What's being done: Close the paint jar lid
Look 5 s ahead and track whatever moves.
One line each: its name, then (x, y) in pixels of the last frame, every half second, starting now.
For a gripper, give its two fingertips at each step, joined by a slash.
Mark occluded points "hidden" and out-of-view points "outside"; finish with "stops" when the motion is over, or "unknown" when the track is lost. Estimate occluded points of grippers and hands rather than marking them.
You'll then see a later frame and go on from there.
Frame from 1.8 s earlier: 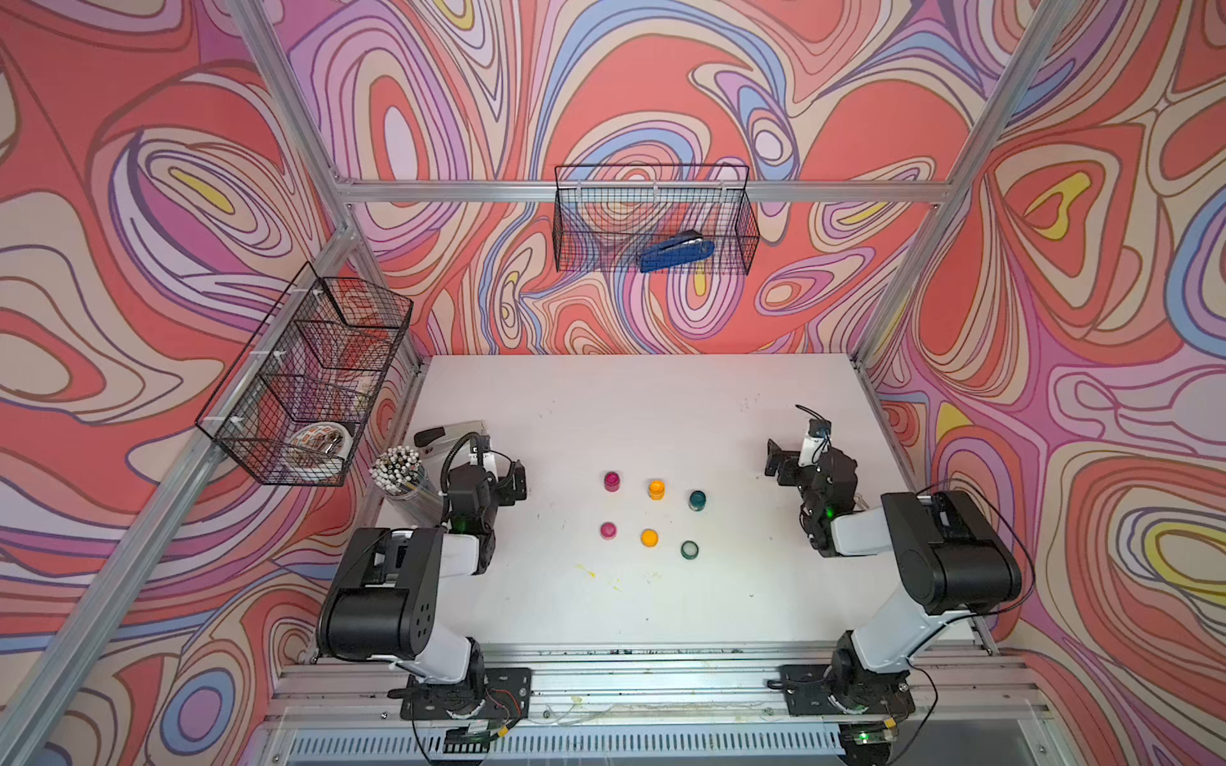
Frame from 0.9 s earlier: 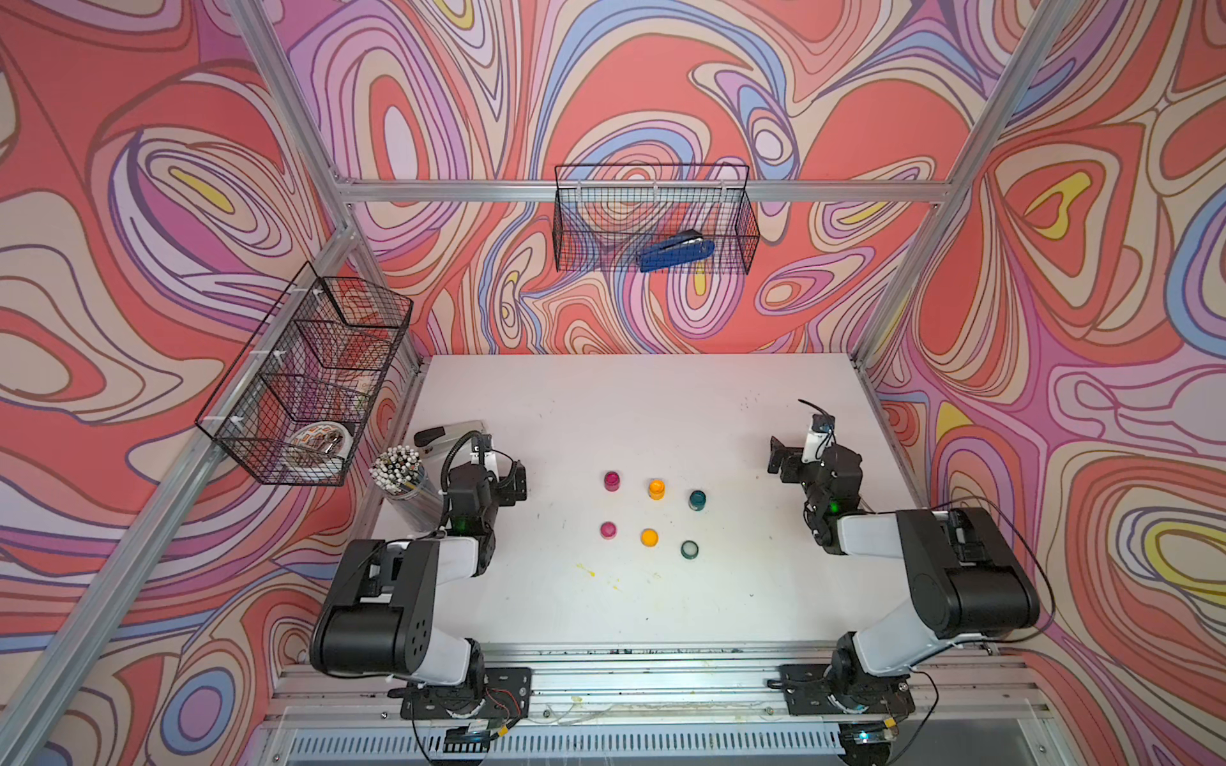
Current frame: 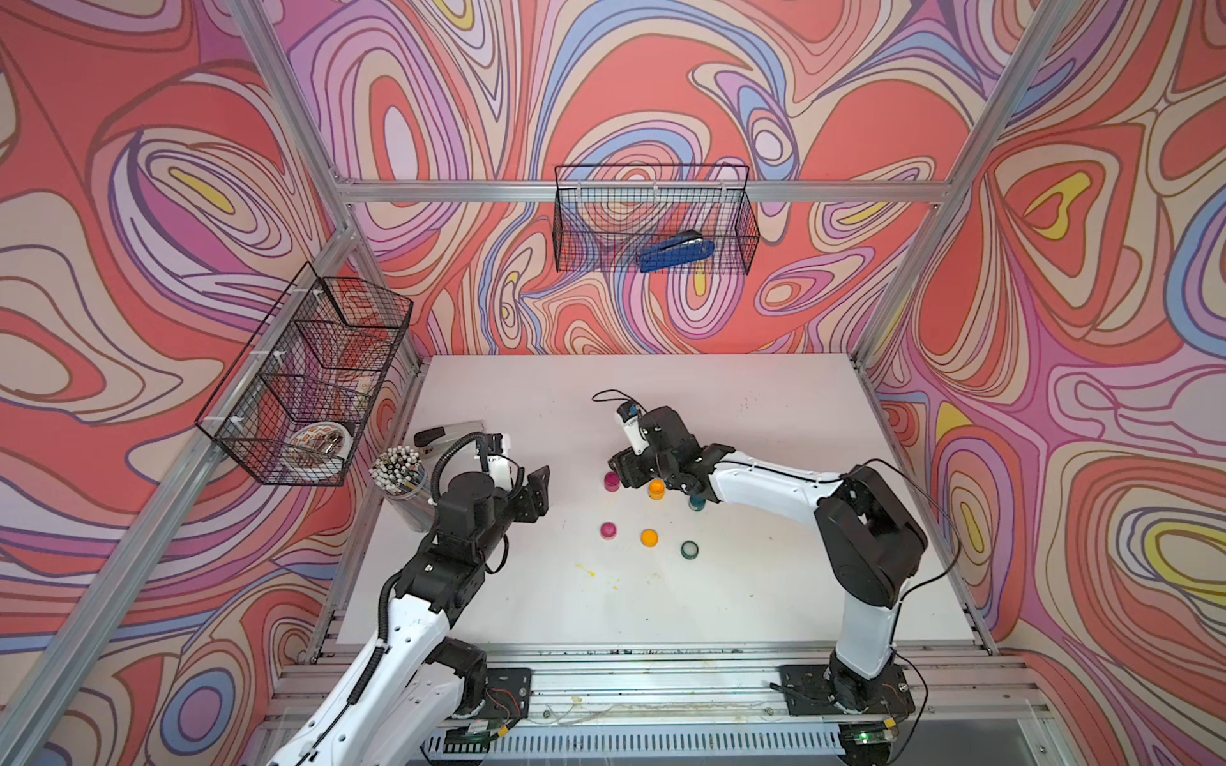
magenta paint jar: (611, 481) hidden hidden hidden hidden hidden hidden (594, 458) (585, 461) stops
robot's left gripper: (510, 467)/(547, 468) (511, 467)/(546, 469) (512, 467)/(547, 470) (513, 468)/(548, 471) (514, 469)/(548, 471) (533, 471)/(565, 476) (559, 471)/(586, 486) (571, 462)/(594, 479) (579, 451)/(600, 466) stops
robot's right gripper: (611, 462)/(636, 448) (597, 476)/(615, 466) (601, 479)/(618, 470) (603, 480)/(617, 473) (604, 479)/(615, 473) (601, 476)/(612, 470) (596, 453)/(607, 447) (590, 451)/(600, 444) (579, 449)/(589, 442) stops

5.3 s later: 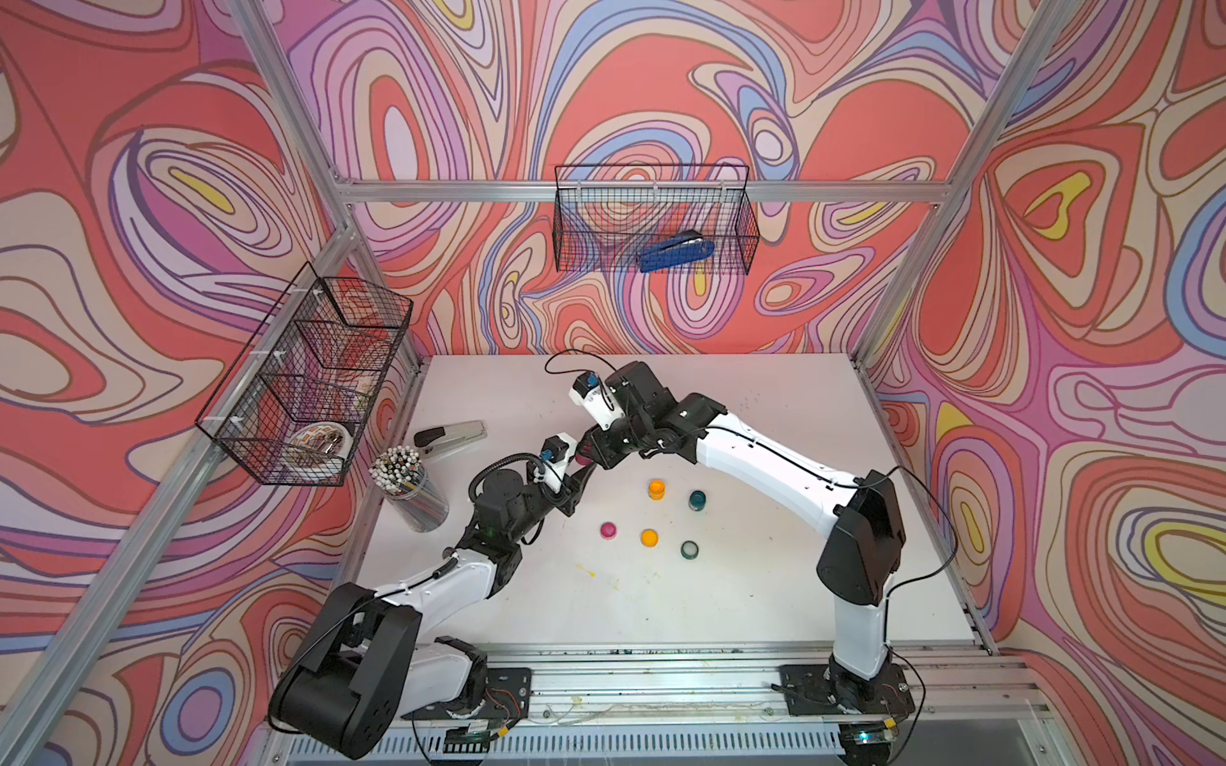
magenta paint jar: (582, 462) (582, 462) (579, 456) (546, 461) (530, 466) (527, 481) stops
robot's left gripper: (579, 450)/(597, 463) (581, 452)/(594, 462) (575, 455)/(588, 464) (541, 463)/(556, 471) (524, 468)/(541, 478) (524, 477)/(540, 489) stops
robot's right gripper: (579, 450)/(588, 443) (579, 450)/(588, 443) (582, 437)/(607, 420) (626, 502)/(644, 490) (597, 530)/(613, 519) (600, 529)/(613, 520) (599, 530)/(614, 519) (599, 529)/(612, 520) (599, 533)/(619, 519) (606, 544)/(624, 531) (609, 550)/(627, 536)

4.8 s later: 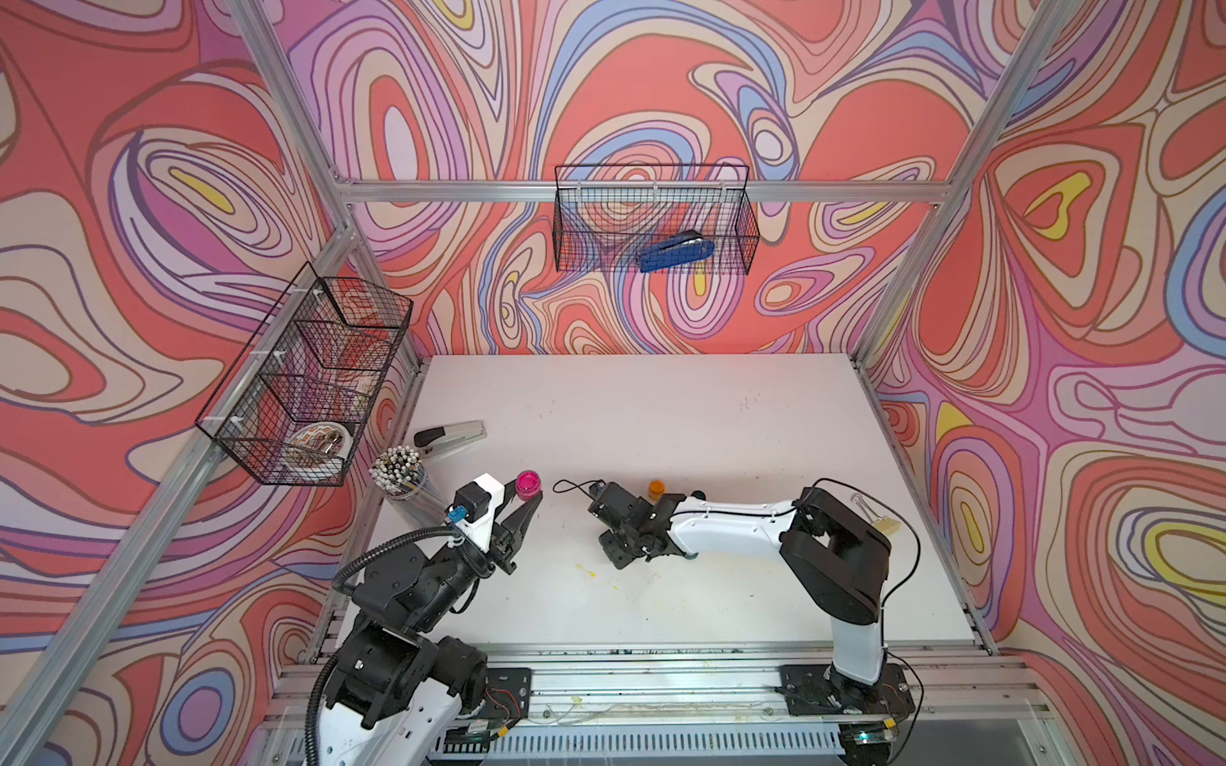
magenta paint jar: (527, 484) (527, 484) (527, 484) (538, 477) (556, 472) (570, 466) (576, 468) (581, 470) stops
robot's left gripper: (524, 480)/(541, 492) (525, 480)/(541, 492) (525, 480)/(541, 492) (535, 476)/(551, 487) (553, 474)/(567, 483) (571, 466)/(584, 475) (584, 466)/(596, 476) stops
robot's right gripper: (609, 548)/(627, 535) (611, 552)/(628, 540) (615, 550)/(629, 540) (609, 535)/(622, 525) (610, 462)/(623, 452) (595, 451)/(606, 440) (587, 457)/(597, 445) (585, 463)/(594, 451) stops

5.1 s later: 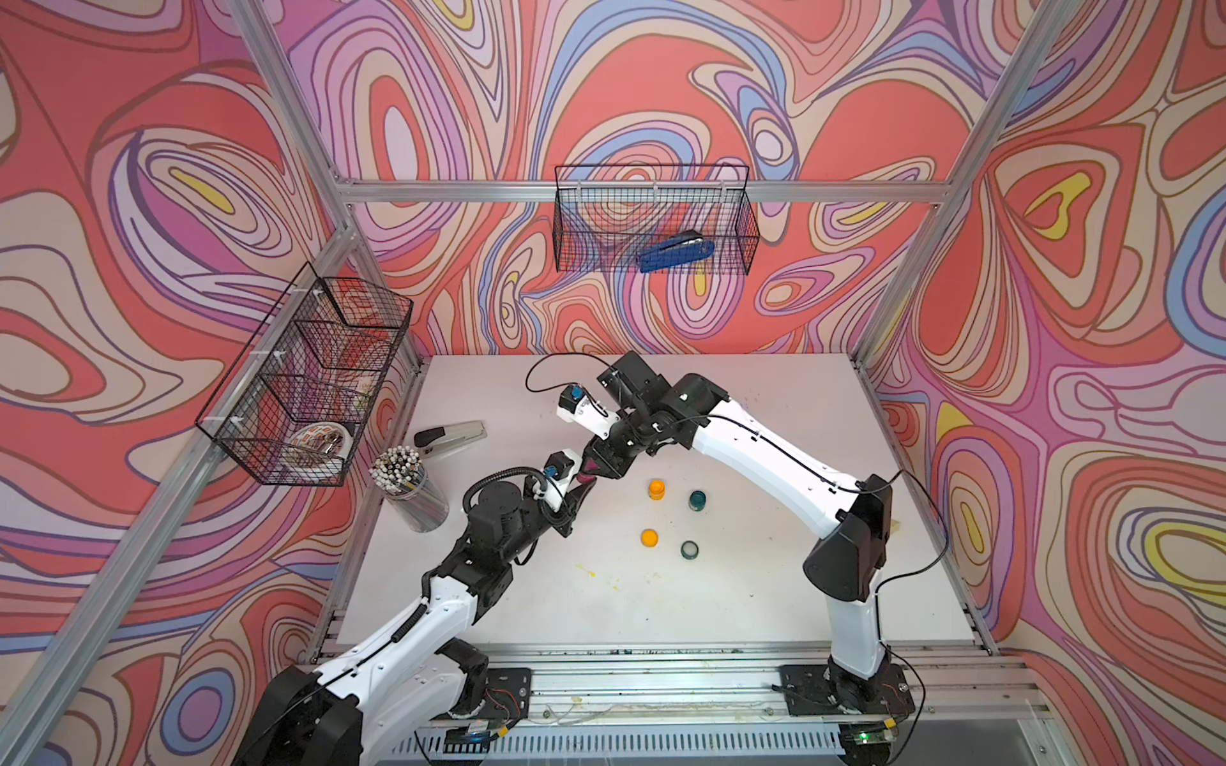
robot's left gripper: (582, 468)/(595, 479) (577, 465)/(590, 475) (567, 459)/(581, 468) (569, 461)/(583, 470) (557, 455)/(572, 462) (554, 446)/(570, 452) (560, 453)/(575, 461) (566, 459)/(581, 468) (565, 460)/(579, 469) (576, 477)/(589, 487) (583, 481)/(596, 492)
robot's right gripper: (582, 470)/(591, 458) (576, 467)/(586, 455) (567, 462)/(578, 451) (568, 463)/(580, 453) (556, 454)/(570, 447) (550, 451)/(571, 443) (555, 458)/(586, 442) (560, 469)/(592, 447) (565, 474)/(594, 449) (581, 464)/(597, 440) (577, 475)/(584, 455)

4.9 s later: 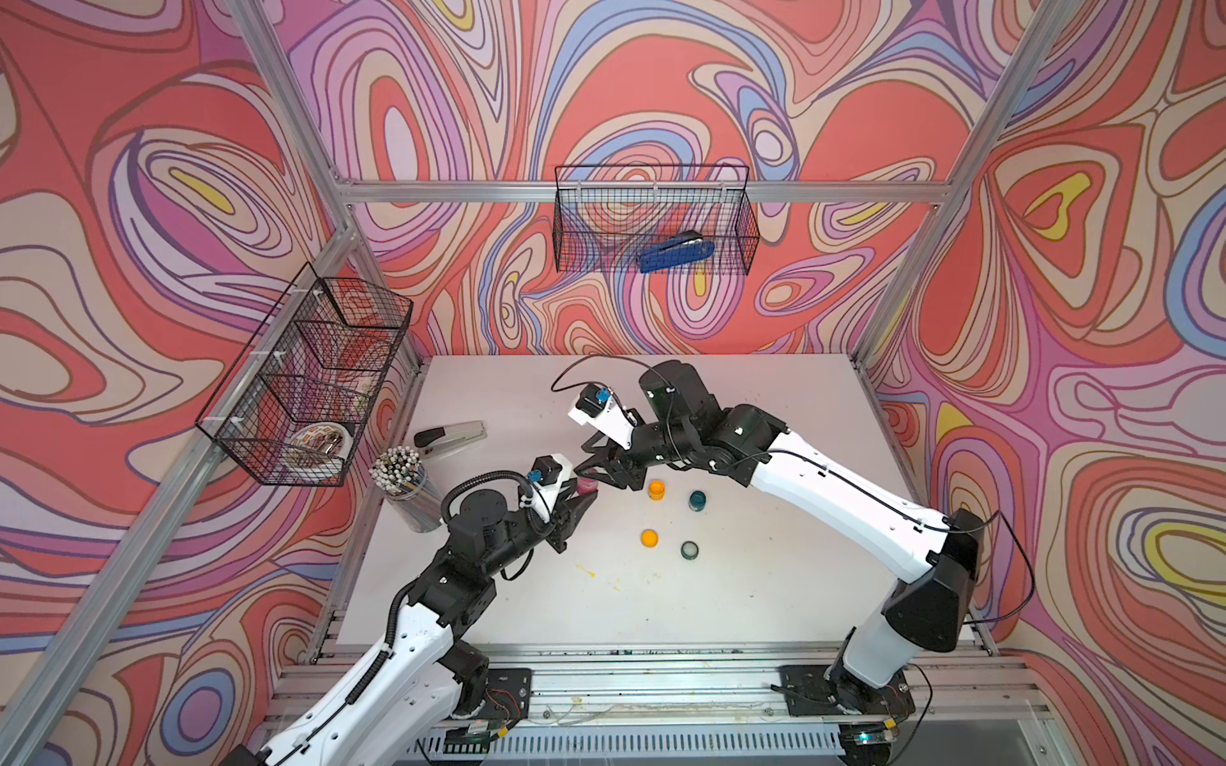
magenta paint jar: (586, 486) (585, 484) (584, 483) (584, 483) (584, 481) (583, 479) (579, 471) (574, 458) (571, 451) stops
magenta jar lid: (588, 483) (587, 478) (586, 477) (586, 477) (586, 477) (585, 474) (581, 466) (575, 454) hidden hidden (573, 442)
robot's left gripper: (583, 480)/(596, 492) (582, 481)/(595, 492) (582, 481)/(595, 492) (582, 481)/(595, 492) (581, 482)/(594, 493) (581, 482)/(593, 493) (575, 468)/(589, 478) (570, 449)/(585, 458) stops
robot's right gripper: (577, 471)/(585, 450) (580, 484)/(586, 464) (581, 483)/(588, 463) (581, 482)/(588, 464) (583, 487)/(590, 467) (584, 484)/(590, 469) (579, 472)/(586, 458) (572, 452)/(583, 441) (565, 443)/(579, 435) (559, 445)/(588, 431) (575, 459)/(603, 438)

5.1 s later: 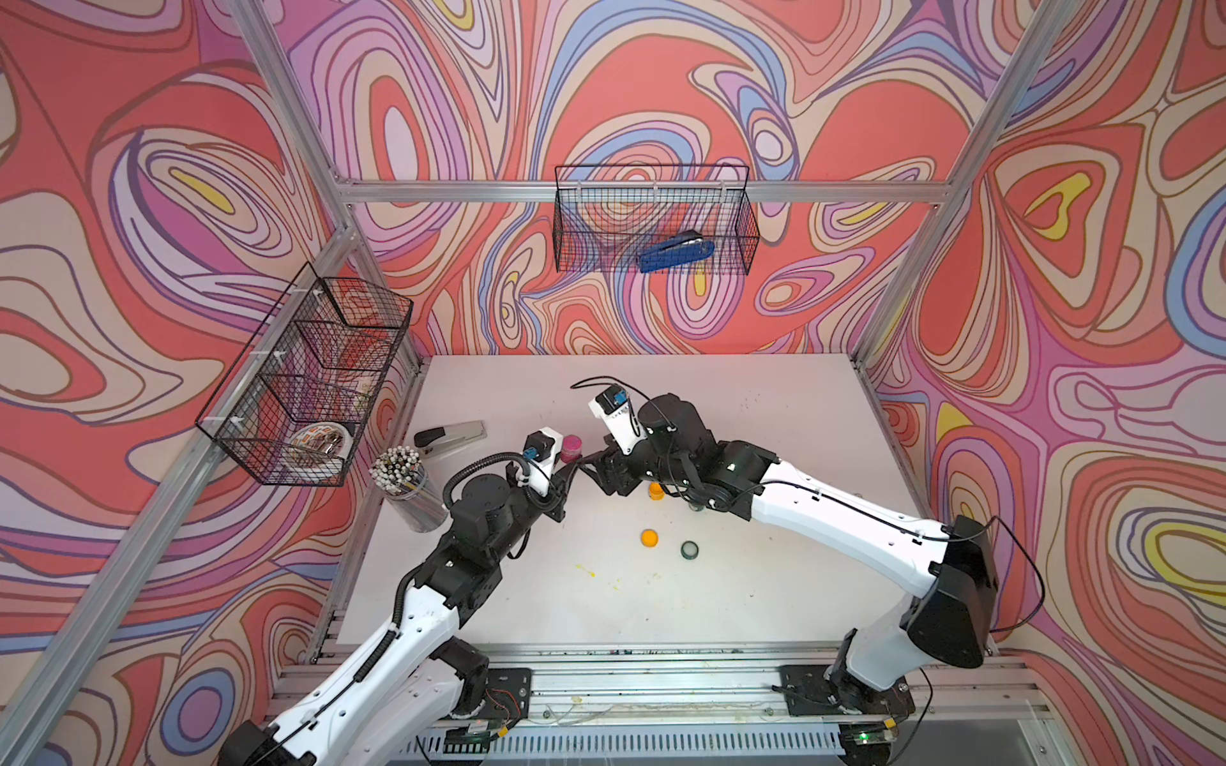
magenta paint jar: (571, 448) (586, 475) (589, 481) (587, 479) (586, 477) (586, 477) (586, 477) (586, 476) (582, 470) (574, 456) (569, 446)
magenta jar lid: (573, 442) (588, 471) (591, 477) (589, 475) (588, 473) (588, 473) (588, 473) (587, 472) (584, 465) (576, 451) (571, 440)
robot's left gripper: (566, 449)/(581, 457) (587, 480)/(599, 491) (586, 481)/(598, 492) (586, 480)/(598, 492) (586, 480)/(598, 492) (586, 479)/(598, 491) (586, 479)/(598, 491) (585, 478)/(597, 490) (580, 470)/(593, 481) (573, 449)/(587, 457) (559, 435)/(574, 442)
robot's right gripper: (579, 462)/(605, 441) (589, 470)/(600, 447) (585, 482)/(592, 459) (587, 481)/(592, 465) (586, 483)/(592, 464) (586, 480)/(593, 458) (585, 478)/(593, 455) (585, 478)/(590, 462) (583, 472)/(588, 457) (574, 449)/(583, 437) (558, 432)/(573, 426)

